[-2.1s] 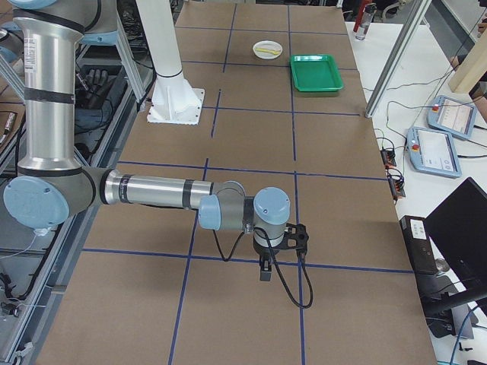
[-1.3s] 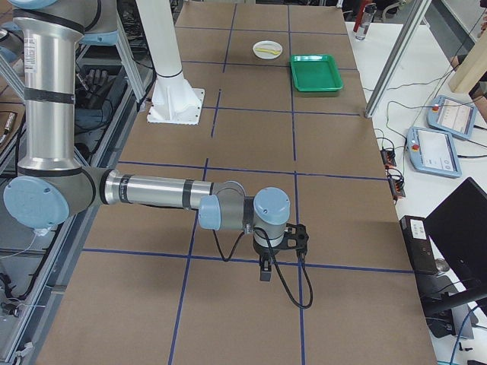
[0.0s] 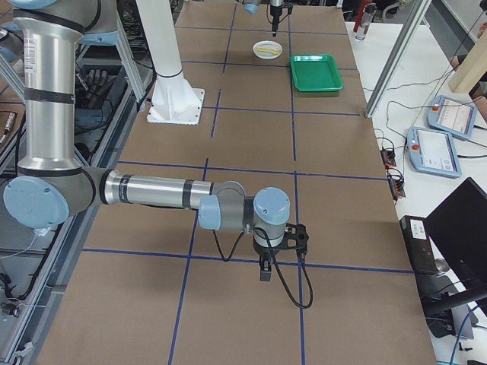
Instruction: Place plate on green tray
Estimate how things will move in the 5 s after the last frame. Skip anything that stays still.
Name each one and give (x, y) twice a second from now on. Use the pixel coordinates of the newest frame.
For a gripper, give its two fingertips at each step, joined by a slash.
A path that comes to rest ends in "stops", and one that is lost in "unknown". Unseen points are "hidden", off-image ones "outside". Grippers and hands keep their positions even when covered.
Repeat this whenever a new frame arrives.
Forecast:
white plate with yellow cutlery: (267, 49) (267, 49) (267, 49) (267, 49) (267, 49) (264, 45) (262, 41) (273, 43) (291, 47) (308, 51) (312, 60)
right gripper: (274, 36)/(274, 33) (272, 41)/(272, 38) (270, 44)/(271, 41) (270, 44)/(270, 42) (269, 45)/(269, 43) (267, 40)/(267, 38) (265, 36)/(265, 34) (274, 37)/(275, 35) (288, 40)/(289, 39) (302, 44)/(302, 42) (305, 51)/(305, 49)

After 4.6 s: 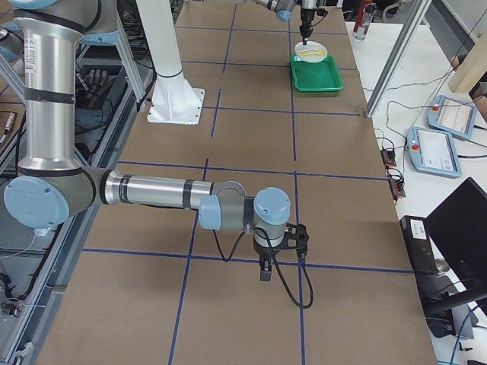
white plate with yellow cutlery: (310, 52) (312, 61) (314, 70) stops
right gripper: (304, 44)/(304, 43) (305, 52)/(305, 51) (306, 60)/(306, 59) (309, 58)/(305, 56) (311, 51)/(304, 49) (305, 36)/(300, 34) (299, 22)/(296, 18) outside outside outside outside

